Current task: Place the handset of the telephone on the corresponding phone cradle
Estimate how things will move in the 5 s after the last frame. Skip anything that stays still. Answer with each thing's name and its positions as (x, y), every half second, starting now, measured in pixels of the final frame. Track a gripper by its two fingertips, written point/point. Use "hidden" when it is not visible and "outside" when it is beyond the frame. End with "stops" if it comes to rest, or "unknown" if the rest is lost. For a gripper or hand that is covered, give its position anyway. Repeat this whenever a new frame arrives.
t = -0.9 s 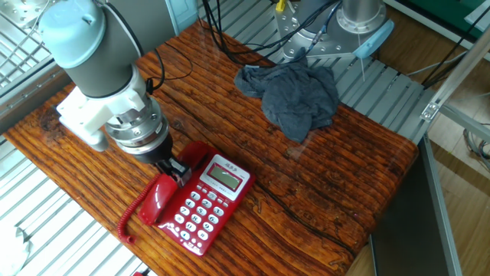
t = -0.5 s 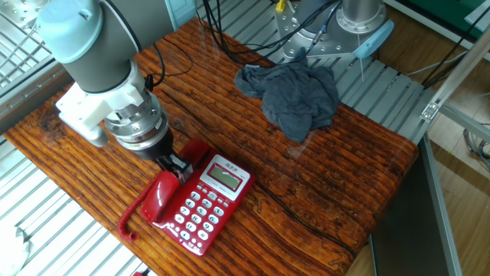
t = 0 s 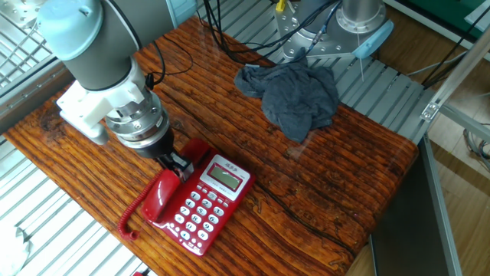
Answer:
gripper: (182, 176)/(172, 169) (185, 177)/(172, 168) (188, 180)/(168, 166) (188, 182)/(166, 167) (178, 175)/(164, 166) (156, 162)/(156, 162) (136, 154)/(136, 154) (134, 152)/(134, 152) (136, 153)/(135, 153) (137, 157)/(136, 157) (137, 162)/(137, 161)

